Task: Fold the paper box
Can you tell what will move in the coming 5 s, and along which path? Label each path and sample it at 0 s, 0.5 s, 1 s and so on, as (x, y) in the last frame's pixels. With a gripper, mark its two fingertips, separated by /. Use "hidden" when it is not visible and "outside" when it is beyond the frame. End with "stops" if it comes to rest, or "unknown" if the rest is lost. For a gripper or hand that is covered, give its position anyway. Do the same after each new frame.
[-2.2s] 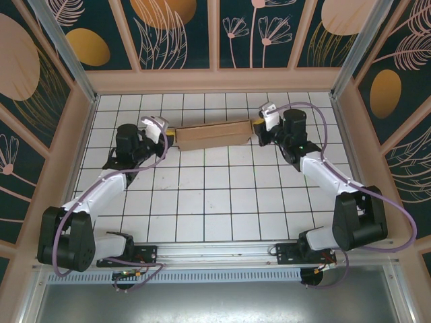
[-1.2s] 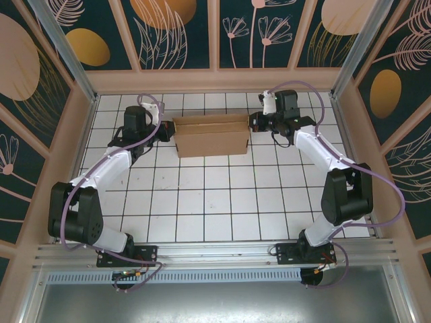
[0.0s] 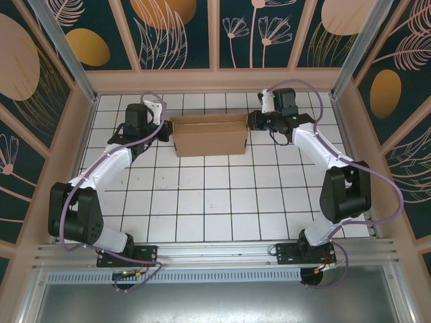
robot's left gripper: (170, 124)/(171, 124) (170, 126)/(170, 126) (172, 127)/(172, 128) (171, 130)/(172, 130) (171, 134)/(171, 134) (171, 133)/(171, 133) (171, 132)/(171, 132) (171, 132)/(172, 132) (167, 137)/(173, 137) (158, 129)/(170, 127) (168, 127)/(175, 124)
robot's right gripper: (248, 120)/(248, 120) (247, 120)/(247, 120) (248, 120)/(248, 120) (248, 124)/(248, 124) (247, 130)/(247, 130) (245, 132)/(251, 131) (243, 121)/(252, 120) (241, 121)/(247, 122) stops

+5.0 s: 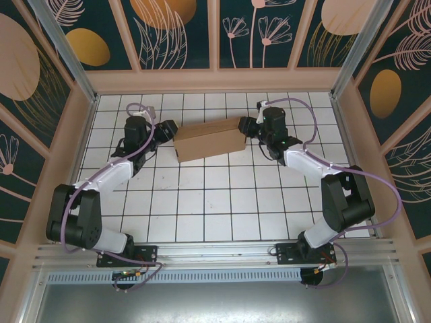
brown cardboard box: (209, 139) (208, 139) (208, 139) (209, 139) (209, 139) (209, 139) (211, 139) (212, 140) (212, 139) (212, 143) (211, 153)
robot's left gripper: (168, 127)/(175, 123) (169, 135)/(174, 132) (169, 135)/(173, 133) (169, 134)/(174, 131) (169, 134)/(174, 131) (169, 133)/(174, 131) (171, 130)/(175, 128) (174, 127)/(177, 126) (174, 126)/(177, 125) (175, 132)/(176, 131) (171, 153)/(178, 150)
robot's right gripper: (241, 121)/(248, 122) (241, 123)/(248, 124) (240, 124)/(253, 125) (255, 116)/(272, 119) (248, 120)/(262, 124) (244, 124)/(252, 127) (245, 122)/(253, 126) (242, 123)/(248, 125) (242, 122)/(248, 124) (244, 128)/(248, 129) (243, 148)/(252, 149)

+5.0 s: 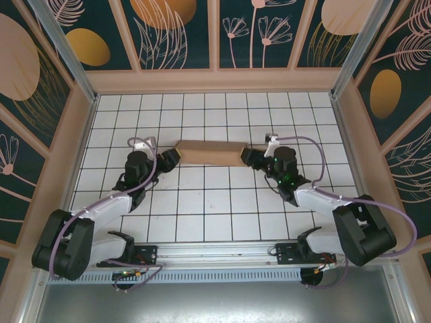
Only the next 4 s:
brown cardboard box: (211, 153) (211, 156) (218, 141) (218, 136) stops
robot's left gripper: (170, 153)/(178, 150) (169, 169)/(178, 165) (182, 152)/(187, 150) (181, 149)/(189, 146) (137, 125)/(158, 117) (118, 147)/(142, 142) stops
robot's right gripper: (243, 149)/(252, 150) (244, 170)/(255, 172) (246, 155)/(253, 157) (246, 150)/(253, 153) (260, 126)/(281, 130) (282, 144)/(306, 146) (291, 145)/(314, 147) (290, 143)/(313, 145) (290, 143)/(312, 145)

